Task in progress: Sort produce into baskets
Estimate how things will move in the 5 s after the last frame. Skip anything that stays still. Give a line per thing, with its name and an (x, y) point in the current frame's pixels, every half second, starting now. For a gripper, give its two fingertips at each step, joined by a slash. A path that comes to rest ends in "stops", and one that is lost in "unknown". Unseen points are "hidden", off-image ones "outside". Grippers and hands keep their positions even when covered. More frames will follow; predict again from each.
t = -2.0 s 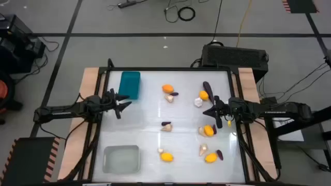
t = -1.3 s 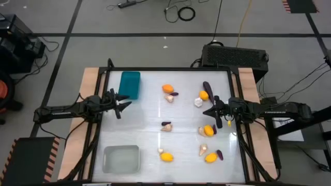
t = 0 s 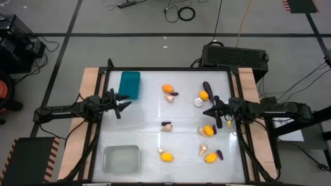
robot's left gripper: (130, 97)/(132, 103) (130, 97)/(132, 103) (130, 97)/(132, 103) (130, 95)/(132, 101) (120, 85)/(121, 90) (123, 83)/(125, 89) (133, 84)/(136, 90) (137, 85)/(140, 91) (137, 85)/(140, 92) (135, 82)/(139, 88) (127, 77)/(132, 81)
robot's right gripper: (203, 113)/(203, 113) (203, 113)/(203, 113) (203, 113)/(203, 113) (202, 109)/(202, 109) (202, 104)/(202, 103) (197, 104)/(198, 101) (192, 104)/(193, 97) (196, 109)/(196, 99) (197, 105)/(200, 96) (198, 103)/(200, 98) (191, 99)/(192, 96)

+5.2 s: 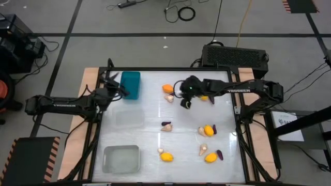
white garlic bulb: hidden (143, 85) (128, 85) (129, 88) (131, 92) stops
robot's left gripper: (117, 72)/(124, 76) (106, 70)/(113, 72) (104, 70)/(111, 72) (106, 70)/(113, 73) (121, 75)/(126, 80) (136, 87)/(138, 94) (137, 87)/(139, 94) (137, 87)/(139, 94) (131, 80)/(135, 85) (117, 73)/(123, 77) (108, 70)/(115, 73)
robot's right gripper: (177, 93)/(178, 91) (144, 86)/(145, 83) (131, 86)/(132, 83) (132, 87)/(135, 81) (159, 94)/(162, 87) (183, 117)/(187, 109) (189, 131)/(194, 124) (166, 131)/(167, 122) (168, 132)/(168, 124) (168, 131)/(168, 125) (156, 121)/(156, 116)

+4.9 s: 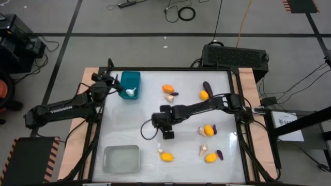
robot's left gripper: (111, 71)/(117, 74) (104, 69)/(111, 71) (104, 69)/(111, 71) (104, 69)/(111, 71) (104, 69)/(111, 71) (124, 75)/(129, 80) (135, 90)/(136, 97) (136, 90)/(136, 97) (136, 90)/(136, 97) (132, 80)/(135, 87) (113, 69)/(120, 72)
robot's right gripper: (162, 125)/(161, 121) (139, 91)/(139, 87) (131, 85)/(132, 81) (129, 83)/(132, 78) (133, 83)/(136, 76) (164, 91)/(166, 84) (167, 99)/(170, 93) (168, 99)/(171, 92) (169, 102)/(172, 96) (165, 100)/(167, 98) (140, 89)/(142, 86)

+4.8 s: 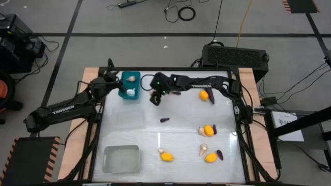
robot's left gripper: (119, 71)/(125, 75) (110, 69)/(117, 71) (110, 68)/(117, 71) (111, 68)/(117, 71) (120, 71)/(126, 75) (128, 75)/(132, 80) stops
robot's right gripper: (149, 94)/(151, 90) (132, 87)/(134, 84) (128, 85)/(131, 81) (132, 89)/(135, 83) (156, 97)/(160, 91) (172, 123)/(174, 115) (181, 133)/(183, 123) (192, 137)/(197, 129) (195, 133)/(200, 126) (198, 132)/(204, 126) (198, 133)/(204, 128)

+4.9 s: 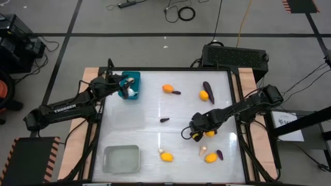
beige garlic bulb: hidden hidden hidden (164, 101) (140, 89) (131, 86) stops
robot's left gripper: (130, 75)/(133, 80) (130, 75)/(133, 80) (130, 75)/(133, 80) (130, 75)/(133, 80) (110, 69)/(117, 72) (110, 69)/(117, 72) (110, 69)/(117, 72) (119, 71)/(124, 74) (125, 73)/(129, 78) (125, 73)/(130, 78) (128, 74)/(132, 79)
robot's right gripper: (197, 133)/(203, 128) (198, 133)/(203, 129) (184, 126)/(186, 124) (161, 101)/(163, 98) (134, 87)/(136, 84) (129, 85)/(132, 81) (132, 87)/(136, 81) (164, 104)/(167, 96) (179, 133)/(181, 123) (186, 152)/(187, 141) (204, 156)/(200, 146)

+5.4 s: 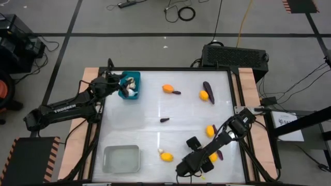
robot's left gripper: (128, 74)/(132, 79) (128, 74)/(132, 79) (128, 74)/(132, 79) (128, 74)/(132, 79) (120, 70)/(126, 74) (115, 68)/(121, 71) (115, 68)/(121, 71) (130, 75)/(134, 81) (132, 77)/(136, 83) (132, 77)/(136, 83) (135, 80)/(138, 86)
robot's right gripper: (205, 155)/(200, 146) (200, 148)/(198, 145) (196, 138)/(196, 138) (165, 115)/(165, 115) (134, 92)/(135, 91) (130, 82)/(131, 81) (129, 81)/(131, 78) (143, 98)/(144, 94) (157, 123)/(158, 119) (157, 136)/(161, 131) (153, 150)/(158, 142)

